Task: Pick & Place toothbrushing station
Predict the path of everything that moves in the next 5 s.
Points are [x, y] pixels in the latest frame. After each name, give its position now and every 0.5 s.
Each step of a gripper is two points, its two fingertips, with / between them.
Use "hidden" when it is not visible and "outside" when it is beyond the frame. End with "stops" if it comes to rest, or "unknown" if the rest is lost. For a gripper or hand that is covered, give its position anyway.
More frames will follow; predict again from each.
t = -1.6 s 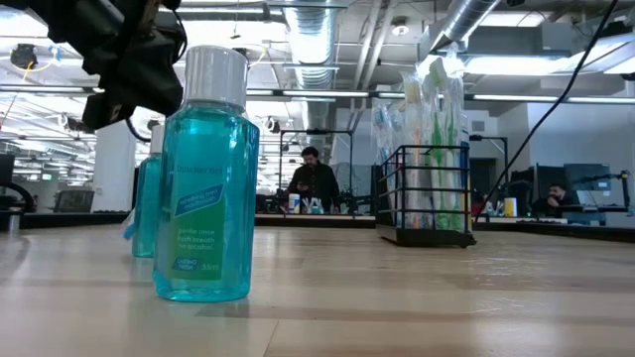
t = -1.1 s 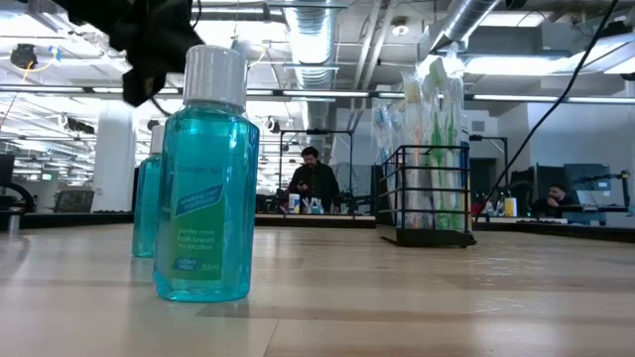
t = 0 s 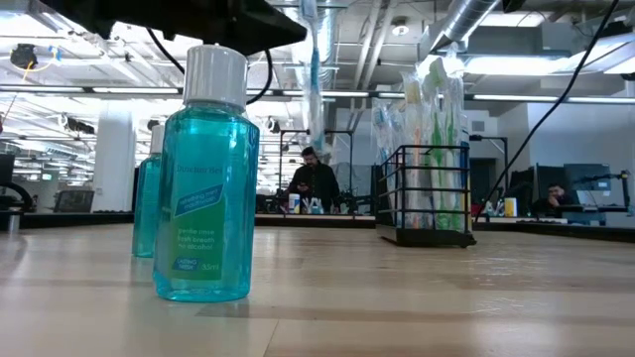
blue toothbrush in clear wrapper: [314, 65] [346, 63] [379, 61] [402, 64] [410, 74] [418, 84] [410, 111] [407, 122] [406, 146] stops
robot's left gripper: [305, 34]/[305, 34] outside [388, 6]/[388, 6] [396, 19]/[396, 19] [415, 29]/[415, 29] [418, 33]/[418, 33] [403, 73]/[403, 73] [399, 83]/[399, 83] [401, 110]/[402, 110] [399, 113]/[404, 106] [400, 115]/[405, 107]

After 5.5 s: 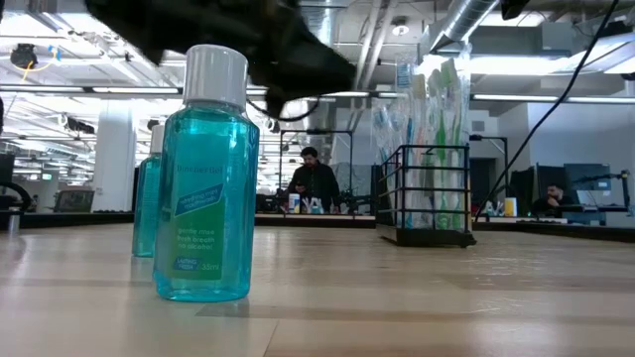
robot's left gripper: [358, 83]/[361, 73] [271, 41]/[265, 25] [218, 66]/[208, 49] [205, 71]/[181, 36] [199, 92]/[177, 64] [195, 113]/[175, 90] [192, 139]/[174, 122] [192, 163]/[175, 151] [193, 158]/[181, 147] [193, 153]/[185, 146] [246, 138]/[245, 131]

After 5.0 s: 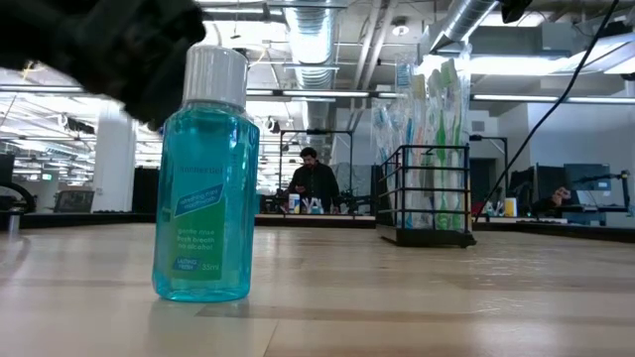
teal mouthwash bottle: hidden [304, 129] [328, 108] [351, 108] [382, 121] [392, 132] [393, 133] [394, 134] [396, 136] [399, 158] [399, 158]
robot's left gripper: [246, 138]/[245, 131] [310, 108]/[313, 101] [333, 90]/[336, 84] [354, 86]/[357, 80] [387, 97]/[391, 92] [402, 112]/[406, 108] [404, 111]/[407, 107] [404, 111]/[407, 108] [405, 113]/[408, 110] [410, 133]/[413, 130] [410, 133]/[413, 131]
robot's right gripper: outside outside outside outside/[416, 6] outside/[416, 5] outside/[416, 6] outside/[416, 6] outside/[415, 7] stops

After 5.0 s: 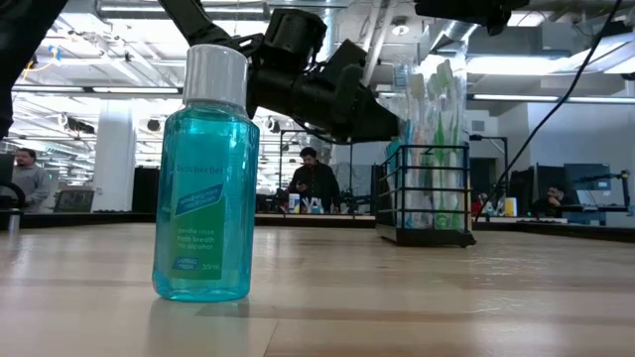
teal mouthwash bottle: [399, 158] [401, 169] [402, 180] [402, 189] [402, 195] stops
robot's left gripper: [410, 133]/[413, 131] [410, 152]/[414, 149] [412, 149]/[415, 146] [413, 148]/[416, 144] [388, 108]/[390, 103] [340, 86]/[338, 78] [292, 70]/[280, 53] [238, 18]/outside [232, 55]/[201, 24] [225, 69]/[158, 6] [253, 107]/[191, 56]

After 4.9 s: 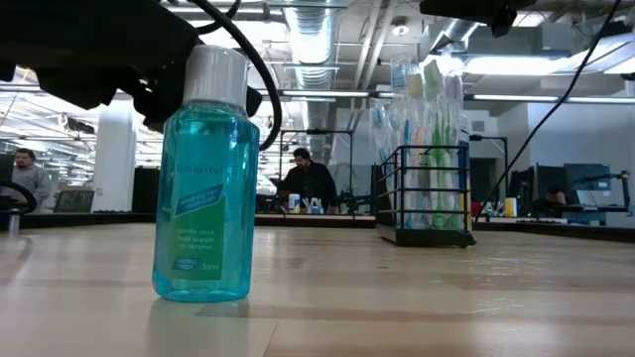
teal mouthwash bottle: [207, 177] [207, 177] [214, 171] [249, 141] [285, 112] [315, 104] [332, 126] [340, 126] [363, 94] [382, 102] [395, 111]
robot's left gripper: [249, 103]/[186, 52] [269, 107]/[211, 55] [259, 111]/[218, 80] [253, 106]/[227, 87] [299, 97]/[291, 83] [333, 68]/[333, 59] [344, 102]/[347, 97] [349, 108]/[351, 103] [368, 75]/[370, 69] [384, 74]/[387, 69] [409, 91]/[412, 86]
robot's right gripper: outside/[419, 10] outside/[419, 10] outside/[419, 10] outside/[419, 10] outside/[419, 10] outside/[419, 10] outside/[419, 10] [410, 10]/[413, 20] stops

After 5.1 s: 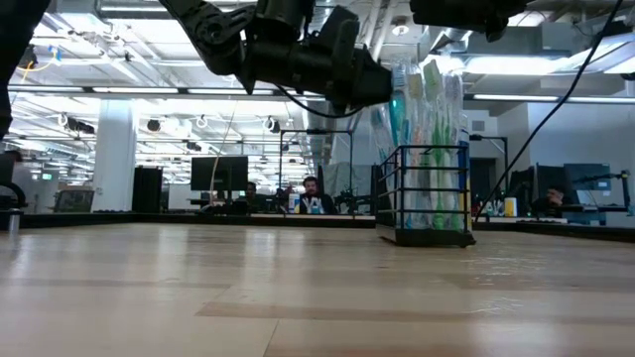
teal mouthwash bottle: [397, 113] [399, 123] [400, 128] [407, 151] [410, 157] [417, 185] [420, 195] stops
robot's left gripper: [408, 92]/[411, 87] [408, 100]/[411, 95] [409, 106]/[412, 101] [412, 136]/[416, 133] [414, 135]/[417, 132] [414, 135]/[417, 132] [415, 123]/[418, 119] [368, 46]/[368, 37] [224, 20]/[219, 10] [200, 75]/[195, 66] [190, 81]/[182, 72]
robot's right gripper: [410, 10]/[413, 19] [410, 10]/[413, 19] [410, 9]/[413, 19] [410, 9]/[413, 19] [410, 9]/[413, 19] [410, 9]/[413, 19] [410, 9]/[413, 19] outside outside [518, 17]/[513, 28] [500, 84]/[498, 91]

